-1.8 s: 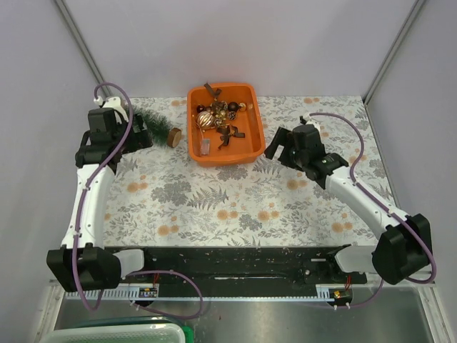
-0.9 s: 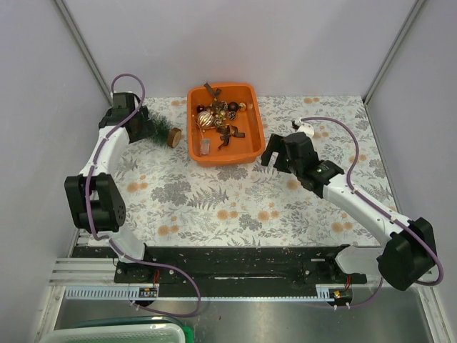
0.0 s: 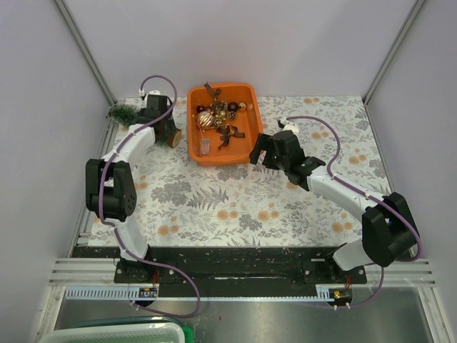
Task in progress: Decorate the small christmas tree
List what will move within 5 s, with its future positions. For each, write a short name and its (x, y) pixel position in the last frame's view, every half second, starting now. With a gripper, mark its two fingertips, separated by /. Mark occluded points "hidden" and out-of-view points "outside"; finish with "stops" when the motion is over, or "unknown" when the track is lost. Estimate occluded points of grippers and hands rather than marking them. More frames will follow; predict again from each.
small green christmas tree: (146, 124) (146, 124) (146, 124) (146, 124) (146, 124) (142, 136) (169, 162) (185, 172) (187, 173) stops
robot's left gripper: (151, 135)/(167, 130) (168, 136)/(187, 135) (165, 136)/(183, 134) (159, 132)/(178, 131) (165, 136)/(182, 135) (175, 142)/(181, 142) (190, 182)/(196, 185) (204, 187)/(220, 202) (151, 131)/(177, 140) (141, 159)/(166, 165) (146, 168)/(170, 174)
robot's right gripper: (251, 155)/(272, 160) (253, 160)/(274, 164) (255, 161)/(276, 166) (254, 160)/(275, 165) (255, 162)/(276, 167) (254, 161)/(275, 165) (256, 162)/(276, 167) (258, 163)/(279, 168) (213, 150)/(236, 147) (173, 167)/(193, 157) (190, 174)/(194, 172)

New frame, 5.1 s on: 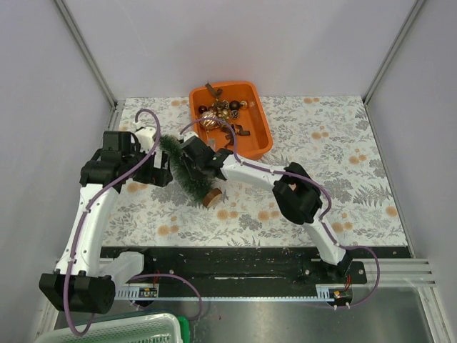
small green christmas tree: (189, 173) (207, 169) (207, 152) (226, 161) (232, 164) (233, 165) (234, 165) (237, 164) (237, 164) (238, 161) (246, 146)
robot's left gripper: (148, 172)/(172, 178) (151, 171)/(174, 176) (151, 170)/(174, 175) (153, 167)/(176, 171) stops
robot's right gripper: (192, 174)/(194, 173) (219, 168)/(219, 168) (224, 162)/(224, 162) (233, 178)/(233, 178) (226, 179)/(239, 176) (242, 137)/(265, 138) (239, 149)/(251, 149) (251, 140)/(252, 139) (237, 135)/(254, 133) (247, 146)/(250, 146) (253, 135)/(253, 135)

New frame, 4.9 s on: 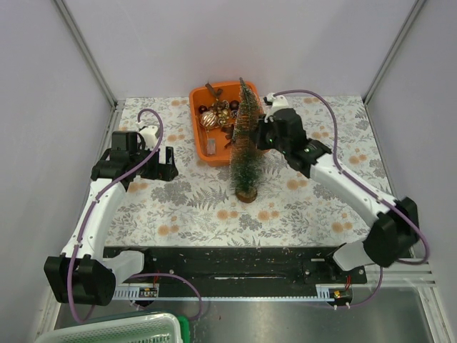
small green christmas tree: (246, 146) (247, 148) (245, 156) (244, 161) (248, 163) (251, 162) stops
robot's left gripper: (155, 169)/(177, 172) (155, 169)/(177, 172) (155, 169)/(177, 172) (154, 169)/(177, 172) (154, 169)/(177, 172) (163, 144)/(186, 145) (180, 118)/(204, 116) (189, 125)/(207, 125) (193, 125)/(203, 125) (200, 125)/(200, 125) (199, 121)/(199, 121)
robot's right gripper: (252, 136)/(252, 136) (259, 151)/(259, 151) (252, 152)/(252, 152) (250, 162)/(250, 162) (253, 166)/(253, 166) (255, 173)/(266, 169) (268, 159)/(286, 155) (279, 157)/(297, 157) (281, 160)/(297, 161) (281, 150)/(296, 155) (265, 142)/(280, 147)

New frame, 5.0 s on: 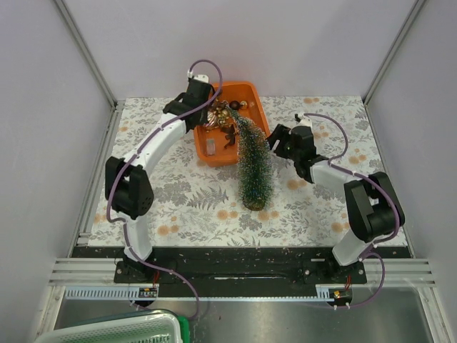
wire string lights with clear battery box: (208, 134) (201, 125) (193, 116) (188, 109) (185, 108) (178, 104) (176, 100) (175, 97) (175, 115) (181, 152) (182, 158)
robot's left gripper: (198, 119)/(198, 119) (178, 64)/(178, 64) (156, 38)/(156, 38) (148, 41)/(148, 41) (142, 39)/(142, 39) (118, 39)/(118, 39) (113, 40)/(113, 40) (105, 40)/(105, 40) (72, 30)/(72, 30) (107, 60)/(107, 60) (136, 63)/(136, 63)
robot's right gripper: (265, 142)/(279, 147) (268, 141)/(283, 145) (290, 98)/(308, 101) (217, 101)/(235, 82) (173, 113)/(186, 97) (174, 107)/(177, 103) (172, 93)/(172, 93) (172, 49)/(172, 49) (164, 54)/(164, 54) (182, 129)/(188, 122) (204, 132)/(222, 111)

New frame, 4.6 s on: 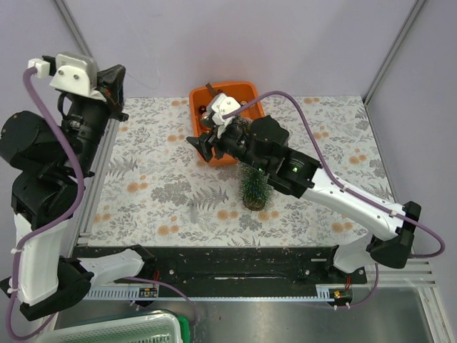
wire string lights with clear battery box: (182, 157) (182, 159) (182, 160) (182, 161) (183, 161) (186, 160) (194, 151) (208, 159) (214, 171) (214, 177) (214, 195)
robot's left gripper: (122, 65)/(122, 65) (138, 64)/(138, 64) (146, 70)/(146, 70) (147, 73)/(147, 73) (148, 76)/(148, 76) (141, 76)/(168, 90) (169, 94)/(195, 113) (181, 102)/(205, 122) (176, 102)/(201, 123) (175, 102)/(200, 123) (220, 112)/(240, 137)
robot's right gripper: (187, 138)/(200, 121) (204, 127)/(221, 104) (181, 134)/(192, 102) (167, 131)/(177, 101) (169, 109)/(169, 109) (199, 75)/(199, 75) (251, 32)/(251, 32) (329, 62)/(329, 62) (379, 98)/(379, 98) (386, 91)/(386, 91) (346, 141)/(346, 141)

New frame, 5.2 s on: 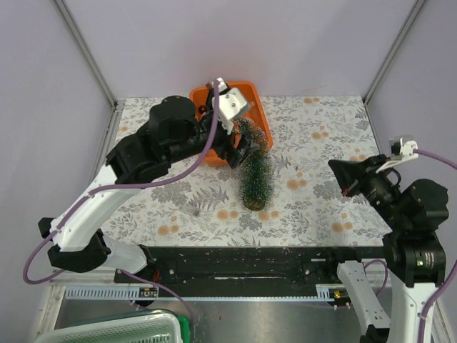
robot's left gripper: (238, 117)/(258, 144) (273, 132)/(289, 163) (278, 122)/(297, 151) (303, 138)/(317, 165) (325, 141)/(336, 169) (335, 140)/(347, 169) (334, 133)/(347, 159) (334, 153)/(335, 155) (314, 172)/(314, 172) (291, 198)/(291, 198) (257, 195)/(257, 195)
robot's right gripper: (330, 160)/(330, 160) (369, 170)/(369, 170) (389, 171)/(389, 171) (403, 188)/(403, 188) (400, 198)/(400, 198) (393, 204)/(393, 204) (392, 206)/(392, 206) (397, 207)/(397, 207) (389, 202)/(389, 202) (358, 166)/(358, 166) (319, 106)/(319, 106)

